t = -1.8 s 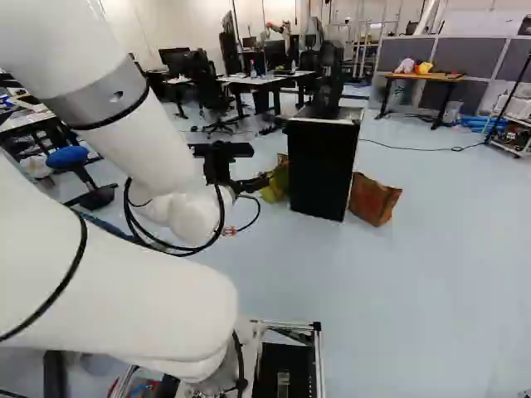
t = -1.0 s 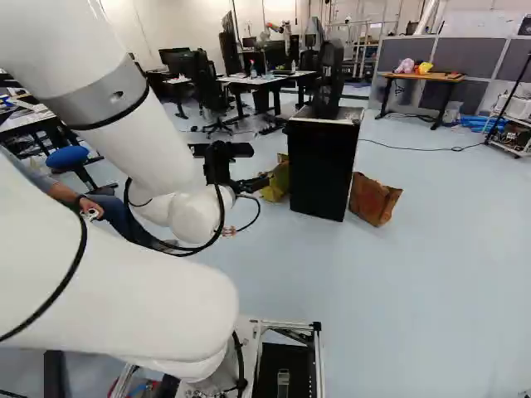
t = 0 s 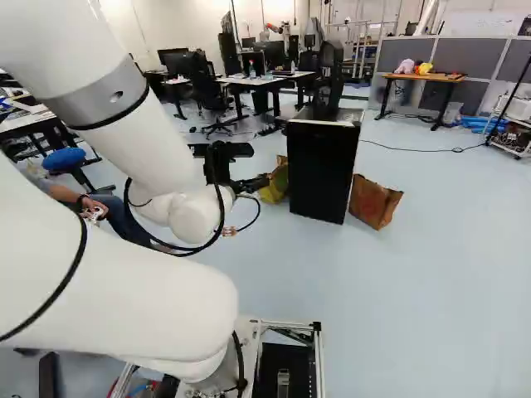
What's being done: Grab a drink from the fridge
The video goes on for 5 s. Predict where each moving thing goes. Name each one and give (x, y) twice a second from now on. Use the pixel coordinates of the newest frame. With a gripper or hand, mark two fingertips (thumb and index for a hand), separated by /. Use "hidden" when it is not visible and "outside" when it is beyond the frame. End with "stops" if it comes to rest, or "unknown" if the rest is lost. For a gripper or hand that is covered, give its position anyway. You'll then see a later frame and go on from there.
black mini fridge door: (321, 173) (321, 176) (323, 179) (326, 182) (313, 182) (297, 183) (283, 185) (285, 188) (287, 192) (289, 196) (291, 200)
human hand: (99, 210)/(102, 217) (93, 214)/(95, 221) (89, 218)/(93, 225) outside outside outside outside outside outside outside outside

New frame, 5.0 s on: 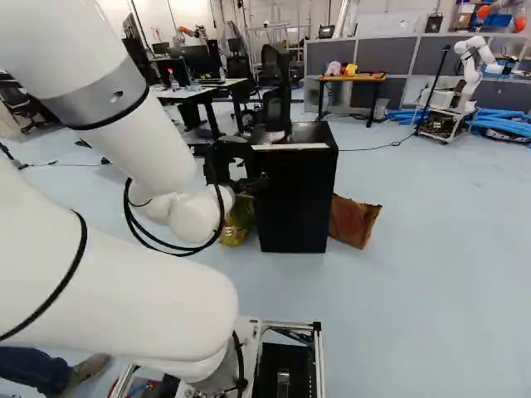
black mini fridge door: (291, 200) (291, 204) (291, 209) stops
gripper with orange fingertips: (229, 169)/(268, 175) (229, 169)/(268, 175) (229, 169)/(268, 175) (229, 169)/(268, 175) (229, 169)/(268, 175) (226, 169)/(265, 175) (222, 168)/(261, 174) (217, 166)/(256, 173) (213, 165)/(251, 172) (209, 168)/(246, 174) (206, 172)/(241, 178)
human hand: outside outside outside outside outside outside outside outside (2, 386)/(5, 393) (2, 376)/(4, 387) (6, 374)/(9, 386)

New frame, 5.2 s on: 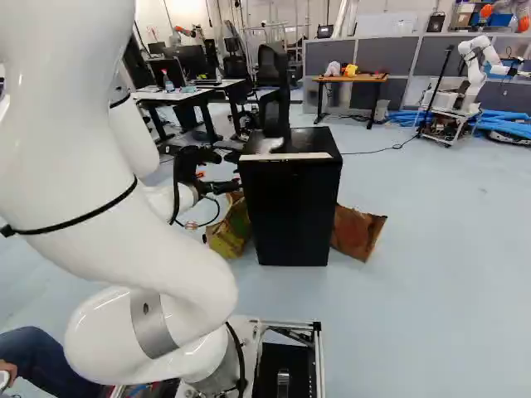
gripper with orange fingertips: (205, 173)/(240, 180) (207, 172)/(240, 180) (213, 172)/(243, 182) (222, 168)/(246, 180) (231, 165)/(251, 179) (237, 164)/(256, 178) (239, 164)/(260, 179) (237, 166)/(260, 181) (238, 170)/(258, 183) (236, 171)/(256, 184) (235, 169)/(254, 182)
human hand: (7, 373)/(11, 386) (2, 390)/(6, 396) outside outside (2, 389)/(8, 396) (2, 389)/(8, 396) (3, 389)/(10, 396) (3, 389)/(10, 396) (3, 389)/(10, 396) (4, 388)/(13, 396) (5, 388)/(15, 396)

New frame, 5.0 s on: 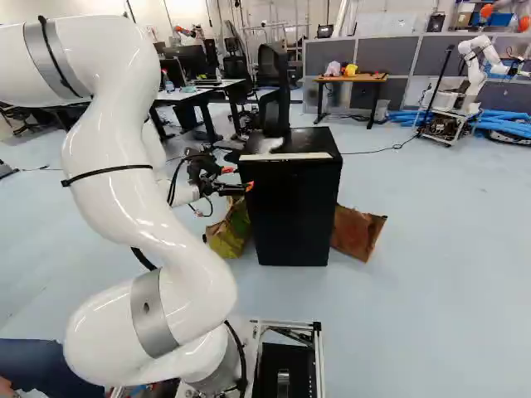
black mini fridge door: (291, 211) (291, 211) (291, 211) (291, 214) (291, 216) (291, 219) (292, 222) (293, 226) (298, 230) (304, 235) (309, 240)
gripper with orange fingertips: (235, 169)/(254, 182) (235, 167)/(254, 181) (238, 166)/(258, 180) (239, 169)/(260, 183) (240, 172)/(262, 186) (242, 175)/(264, 190) (244, 181)/(267, 195) (250, 182)/(271, 199) (263, 191)/(283, 211) (278, 202)/(296, 227) (292, 213)/(309, 242)

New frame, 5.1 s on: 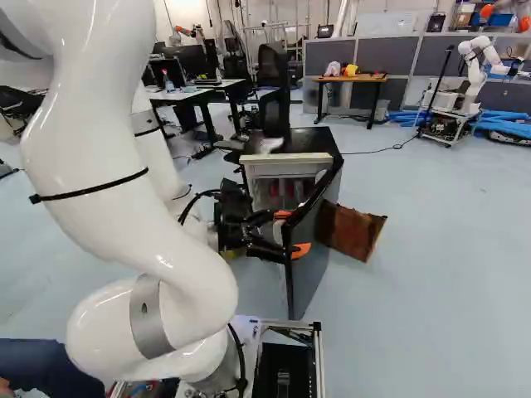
black mini fridge door: (310, 240) (321, 245) (333, 249) (348, 247) (357, 247) (364, 246) (370, 245) stops
gripper with orange fingertips: (295, 215)/(311, 245) (317, 218)/(325, 255) (340, 220)/(340, 262) (361, 219)/(356, 261) (371, 216)/(366, 258) (373, 212)/(372, 252) (375, 207)/(379, 247) (350, 206)/(364, 240) (321, 204)/(345, 231) (292, 202)/(323, 221) (272, 201)/(306, 215)

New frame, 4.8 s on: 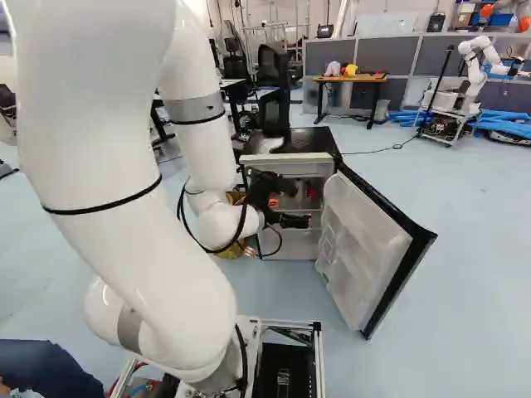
gripper with orange fingertips: (278, 201)/(311, 216) (264, 201)/(300, 213) (259, 200)/(294, 208) (257, 198)/(291, 207) (258, 200)/(290, 208) (263, 203)/(294, 211) (268, 206)/(298, 213) (273, 208)/(302, 215) (276, 206)/(305, 213) (280, 203)/(307, 210) (282, 201)/(309, 208)
human hand: (2, 390)/(8, 396) (2, 387)/(7, 395) (7, 391)/(16, 396) (13, 393)/(26, 396) (19, 393)/(35, 396) (21, 393)/(37, 396) (23, 393)/(39, 396) (22, 393)/(41, 396) (11, 394)/(42, 396) (6, 393)/(41, 393) (2, 391)/(38, 393)

